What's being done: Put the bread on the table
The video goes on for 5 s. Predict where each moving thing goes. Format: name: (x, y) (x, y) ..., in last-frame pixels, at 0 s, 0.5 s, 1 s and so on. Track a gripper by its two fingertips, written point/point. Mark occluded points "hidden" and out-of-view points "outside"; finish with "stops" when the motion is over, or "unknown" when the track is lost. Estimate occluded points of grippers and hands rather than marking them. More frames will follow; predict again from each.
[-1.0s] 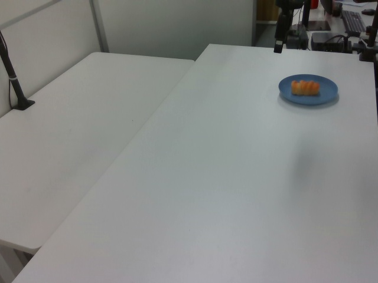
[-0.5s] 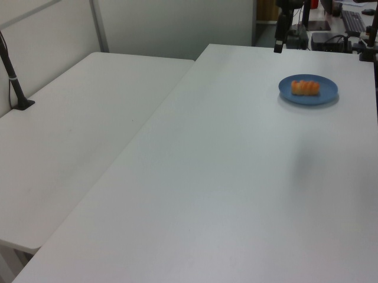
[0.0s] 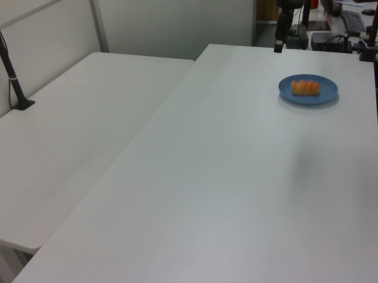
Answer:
golden bread roll: (305, 88) (305, 88) (305, 88) (305, 88) (305, 88) (305, 88) (305, 88) (305, 88) (305, 84) (308, 56) (313, 69)
gripper: (282, 43)/(277, 52) (284, 43)/(280, 51) (284, 43)/(280, 52) (287, 41)/(290, 50) (307, 33)/(310, 41) (315, 50)/(315, 60) (310, 70)/(309, 81) (307, 83)/(307, 93) (307, 86)/(307, 91) (307, 54)/(308, 59) (314, 65)/(317, 69)

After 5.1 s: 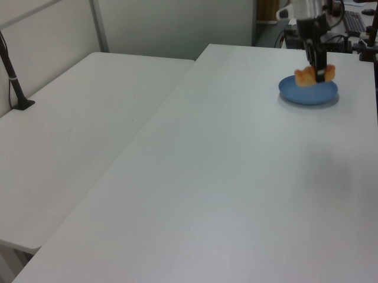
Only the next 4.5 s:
golden bread roll: (315, 75) (315, 120) (303, 174) (296, 201) (293, 206) stops
gripper: (316, 76)/(320, 80) (320, 118)/(325, 124) (306, 172)/(309, 181) (298, 199)/(300, 209) (295, 197)/(295, 214) (292, 171)/(289, 191) (296, 94)/(287, 110) (309, 35)/(294, 44) (289, 30)/(282, 39) (285, 37)/(281, 47)

